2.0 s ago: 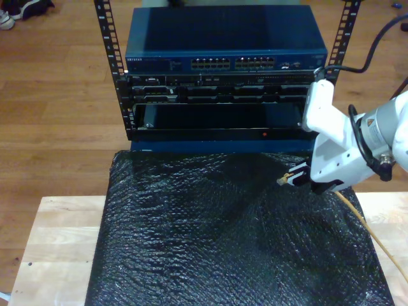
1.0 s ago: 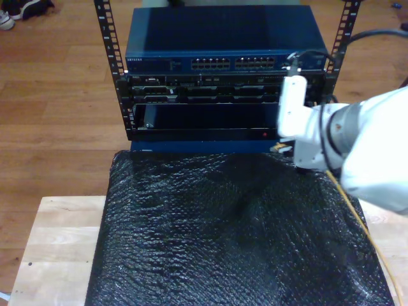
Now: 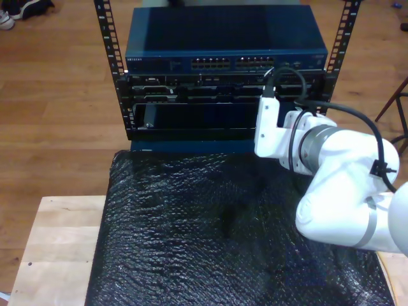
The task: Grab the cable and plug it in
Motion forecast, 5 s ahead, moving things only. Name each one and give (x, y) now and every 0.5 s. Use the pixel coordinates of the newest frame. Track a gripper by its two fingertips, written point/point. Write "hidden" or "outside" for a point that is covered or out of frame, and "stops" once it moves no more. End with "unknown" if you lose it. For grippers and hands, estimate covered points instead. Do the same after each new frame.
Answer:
yellow ethernet cable: (348, 204) (347, 199) (343, 190) (338, 183) (333, 176) (333, 170) (334, 166) (332, 162) (332, 159) (333, 162) (333, 166)
robot's right gripper: (283, 137)/(283, 133) (284, 125)/(284, 121) (280, 113)/(280, 108) (270, 95)/(270, 90) (267, 89)/(267, 85) (271, 80)/(271, 75) (277, 73)/(278, 68) (276, 69)/(276, 65) (280, 68)/(281, 64) (284, 79)/(284, 75) (281, 79)/(281, 75)

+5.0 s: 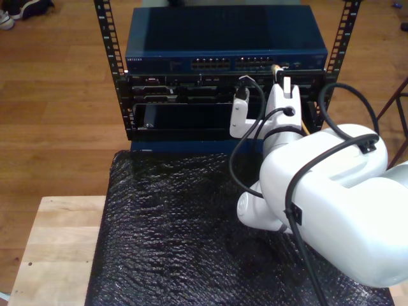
yellow ethernet cable: (333, 166) (332, 166) (332, 165) (333, 163) (332, 162) (331, 160) stops
robot's right gripper: (281, 79)/(281, 75) (279, 79)/(280, 76) (280, 77)/(281, 74) (283, 76)/(284, 73) (279, 73)/(280, 70) (279, 72)/(279, 69) (277, 73)/(278, 70) (279, 69)/(279, 66) (279, 73)/(280, 69) (277, 71)/(278, 68) (276, 70)/(276, 67)

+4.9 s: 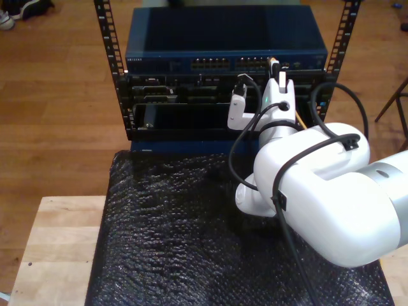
robot's right gripper: (276, 71)/(277, 67) (273, 69)/(274, 66) (272, 69)/(273, 65) (265, 73)/(266, 66) (275, 80)/(278, 67) (300, 86)/(303, 54) (401, 93)/(401, 51) outside outside outside outside

